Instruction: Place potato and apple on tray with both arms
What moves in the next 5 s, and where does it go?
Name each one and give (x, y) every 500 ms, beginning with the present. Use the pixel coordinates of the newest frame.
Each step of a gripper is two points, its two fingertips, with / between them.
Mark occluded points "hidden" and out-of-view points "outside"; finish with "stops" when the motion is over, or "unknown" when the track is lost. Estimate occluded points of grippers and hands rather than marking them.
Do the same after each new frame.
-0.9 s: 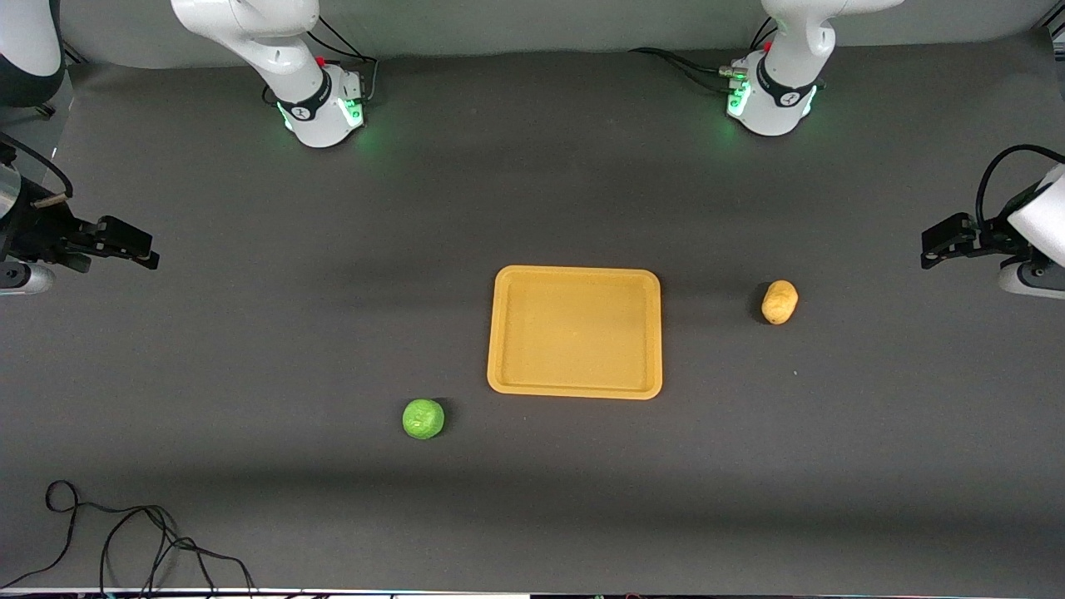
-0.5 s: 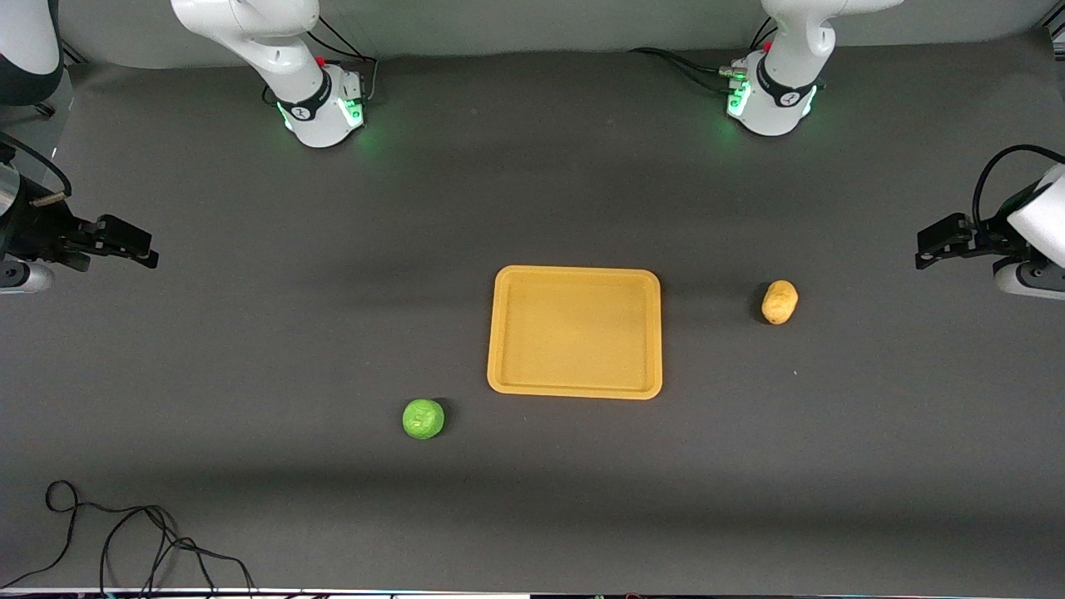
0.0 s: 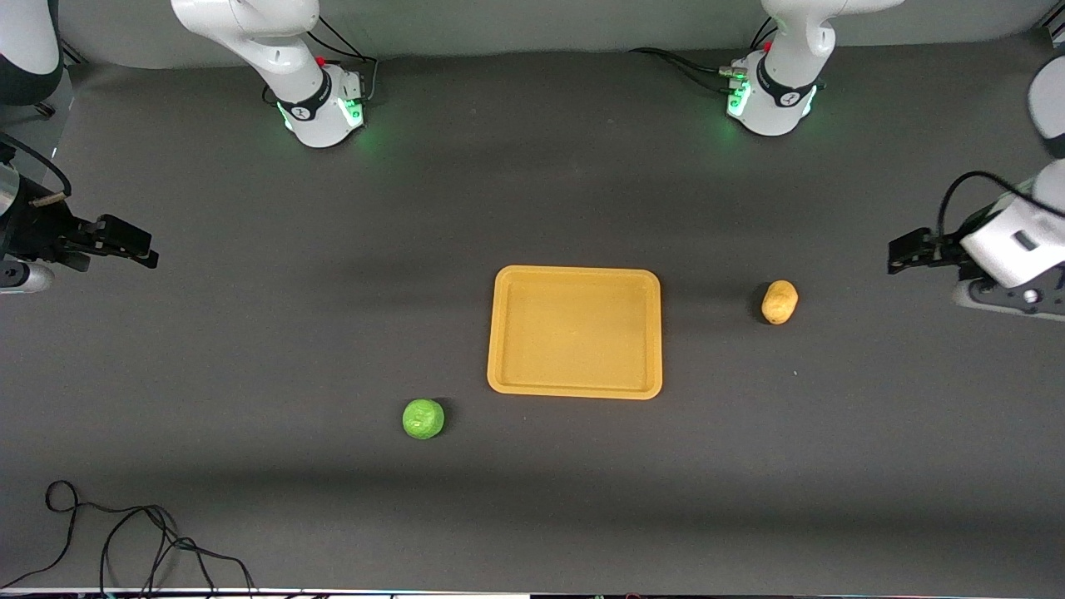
yellow potato: (779, 301) (779, 301) (777, 301) (775, 301) (761, 304) (663, 312) (638, 323) stops
robot's left gripper: (893, 268)/(959, 277) (805, 278)/(856, 289) (765, 290)/(808, 299) (757, 298)/(792, 308) (752, 304)/(778, 309) (643, 317)/(670, 317) (626, 326)/(651, 325) (619, 326)/(662, 325) (766, 307)/(824, 305) (899, 250)/(970, 257) (907, 250)/(977, 259)
robot's right gripper: (90, 265)/(153, 262) (88, 266)/(151, 264) (95, 264)/(157, 261) (93, 264)/(155, 261) (103, 268)/(165, 264) (195, 318)/(257, 314) (335, 347)/(394, 346) (360, 390)/(412, 392) (384, 410)/(431, 411) (393, 418)/(438, 419) (401, 420)/(432, 421)

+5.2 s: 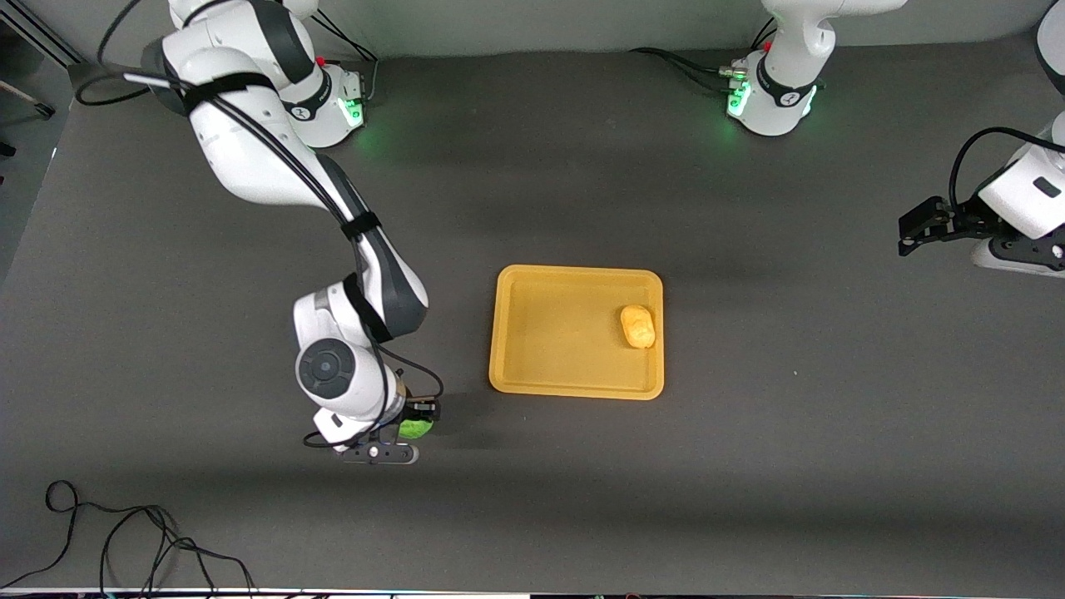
green apple: (414, 418) (408, 360) (496, 313) (560, 312) (565, 334) stops
robot's left gripper: (904, 250)/(974, 260) (901, 241)/(972, 251) (915, 219)/(990, 229) (923, 215)/(1000, 225) (919, 218)/(995, 228) (917, 219)/(992, 229) (912, 220)/(986, 231) stops
robot's right gripper: (393, 416)/(425, 417) (355, 361)/(395, 364) (483, 301)/(521, 308) (544, 318)/(578, 323) (548, 338)/(579, 341) (549, 337)/(581, 342) (538, 319)/(586, 326) (428, 258)/(490, 268) (222, 286)/(286, 291) (107, 272)/(169, 272) (93, 275)/(155, 274)

